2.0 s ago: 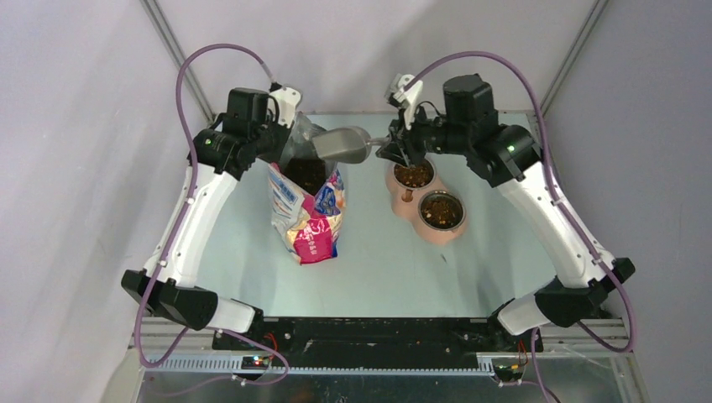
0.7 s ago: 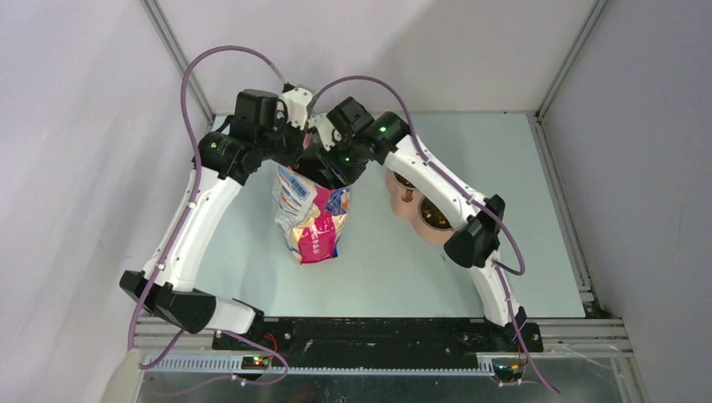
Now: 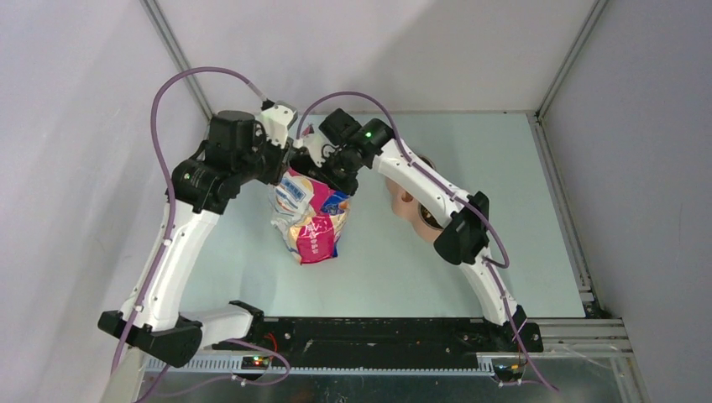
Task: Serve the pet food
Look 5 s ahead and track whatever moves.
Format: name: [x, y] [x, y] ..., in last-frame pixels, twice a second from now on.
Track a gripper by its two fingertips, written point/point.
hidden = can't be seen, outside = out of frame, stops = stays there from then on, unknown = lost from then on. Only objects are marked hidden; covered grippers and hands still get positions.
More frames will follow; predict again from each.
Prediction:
metal scoop: hidden hidden [317, 177] [326, 166] [328, 158] [331, 149] [336, 137] [360, 135] [405, 136] [435, 162] [457, 180]
robot's left gripper: [278, 160]/[287, 165] [272, 158]/[282, 163] [266, 161]/[277, 167] [257, 159]/[270, 166] [255, 147]/[268, 155] [254, 147]/[267, 155] [253, 147]/[267, 155] [247, 144]/[264, 154] [251, 143]/[268, 152] [251, 145]/[269, 154] [250, 156]/[268, 165]
robot's right gripper: [329, 206]/[332, 202] [329, 202]/[332, 198] [340, 185]/[343, 182] [356, 169]/[358, 169] [362, 159]/[363, 161] [364, 153]/[364, 156] [368, 143]/[368, 146] [388, 141]/[388, 143] [429, 151]/[430, 153] [465, 182]/[466, 184] [473, 200]/[475, 202]

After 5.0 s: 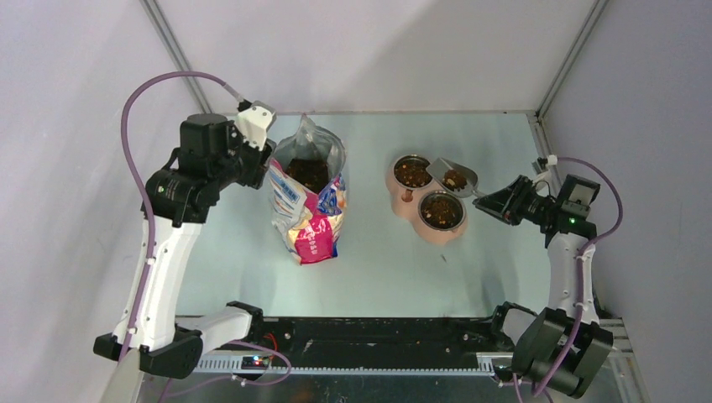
metal scoop: [457, 180] [466, 192] [466, 212] [465, 212] [465, 209] [461, 209] [463, 204] [471, 199] [508, 189] [500, 198] [496, 210]
robot's left gripper: [249, 156]/[268, 165] [254, 156]/[271, 166] [257, 156]/[275, 166] [260, 158]/[277, 168] [262, 159]/[279, 169] [261, 160]/[279, 171] [267, 161]/[283, 172] stops
robot's right gripper: [475, 201]/[476, 203] [481, 213]/[483, 215] [482, 227]/[484, 230] [480, 223]/[484, 225] [480, 219]/[485, 220] [470, 222]/[475, 221] [479, 215]/[483, 213] [485, 211]/[490, 209] [515, 201]/[519, 203] [499, 213]/[502, 217] [496, 222]/[498, 225]

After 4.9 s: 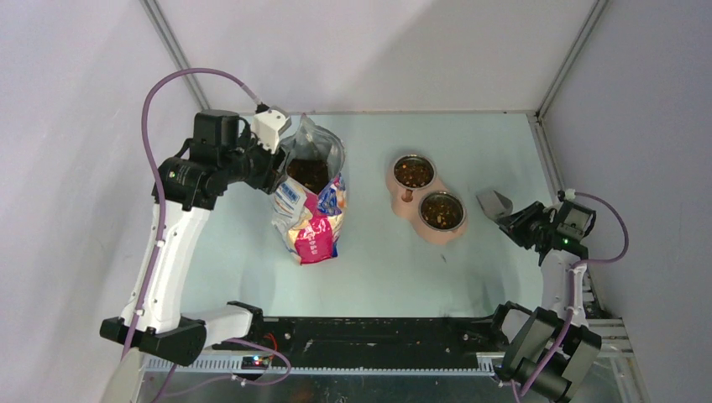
pink and blue cat food bag: [308, 196] [308, 196] [308, 196] [308, 196] [308, 196] [308, 196] [308, 196] [309, 196] [318, 198] stops
metal scoop: [497, 208] [491, 216] [485, 222] stops
robot's left gripper: [269, 165]/[286, 176] [268, 163]/[285, 175] [260, 171]/[278, 183] [261, 172]/[279, 183] [233, 153]/[255, 159] [264, 151]/[282, 152] [279, 152]/[287, 153] [269, 159]/[287, 161] [295, 199]/[310, 214] [300, 196]/[315, 212] [304, 204]/[304, 204]
robot's right gripper: [497, 220]/[500, 224] [492, 226]/[495, 231] [483, 236]/[489, 249] [479, 250]/[487, 271] [467, 195]/[487, 203] [409, 157]/[427, 147] [315, 134]/[331, 119] [309, 139]/[309, 139] [339, 141]/[339, 141] [347, 150]/[350, 149] [355, 125]/[370, 118]

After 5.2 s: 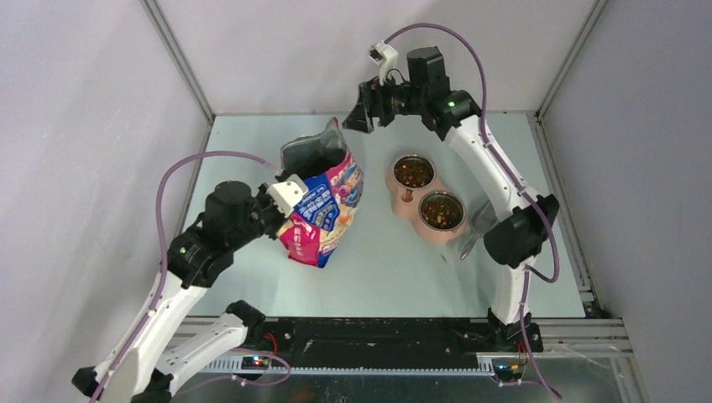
pink and blue cat food bag: [320, 196] [313, 199] [308, 201] [303, 203] [322, 219] [331, 221] [332, 220] [333, 218] [332, 223] [331, 227] [330, 230]
robot's left gripper: [291, 204]/[291, 204] [248, 194]/[248, 194] [258, 187]/[271, 201] [258, 191]/[264, 198] [249, 196]/[249, 196] [255, 200]/[268, 220] [273, 184]/[284, 207] [277, 195]/[279, 202] [270, 204]/[270, 204] [269, 211]/[269, 211] [267, 213]/[267, 213]
robot's right gripper: [343, 125]/[358, 114] [330, 141]/[335, 127] [349, 150]/[346, 127] [328, 161]/[326, 152] [359, 182]/[359, 182] [378, 203]/[377, 187] [360, 206]/[358, 184] [367, 196]/[366, 184] [382, 187]/[382, 187] [376, 196]/[376, 195] [353, 214]/[349, 193]

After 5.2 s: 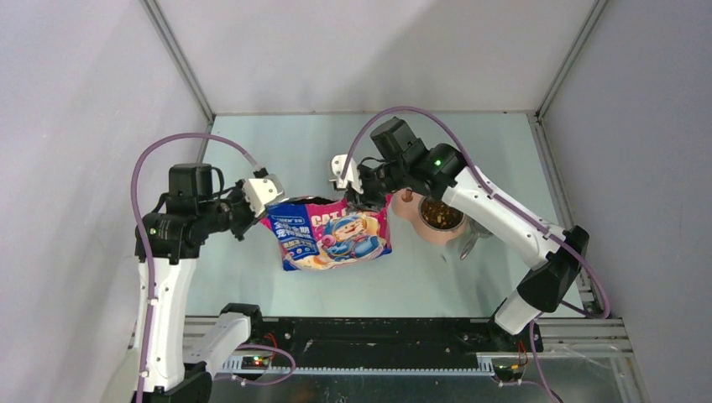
robot's left gripper: [267, 213]/[267, 213] [265, 210]/[265, 210] [286, 187]/[296, 212] [301, 205]/[301, 205] [301, 206]/[301, 206] [306, 200]/[308, 207] [316, 200]/[316, 200] stops
robot's right gripper: [346, 210]/[345, 200] [347, 195]/[347, 195] [348, 195]/[348, 195] [345, 201]/[345, 189] [326, 200]/[326, 191] [325, 197]/[325, 197] [326, 200]/[326, 195] [331, 195]/[331, 195] [348, 192]/[348, 192] [367, 188]/[367, 188] [386, 186]/[386, 184]

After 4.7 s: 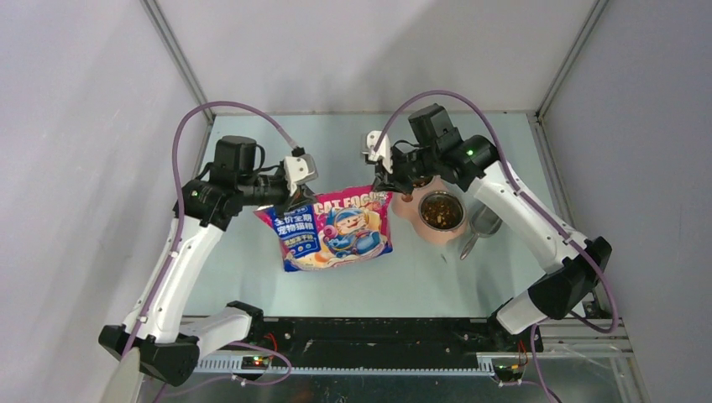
robot's left gripper: [316, 199]/[316, 199] [314, 194]/[318, 207] [331, 199]/[331, 199] [331, 199]/[331, 199] [326, 198]/[326, 198] [305, 203]/[305, 203] [288, 207]/[288, 207] [262, 212]/[263, 214] [263, 217]/[263, 217] [262, 213]/[266, 220] [282, 208]/[285, 213]
robot's right gripper: [375, 187]/[375, 187] [389, 185]/[389, 185] [388, 185]/[388, 185] [359, 204]/[358, 187] [343, 193]/[343, 193] [347, 192]/[347, 192] [347, 193]/[347, 193] [349, 193]/[349, 193] [349, 205]/[348, 191] [324, 204]/[324, 197] [325, 202]/[325, 197]

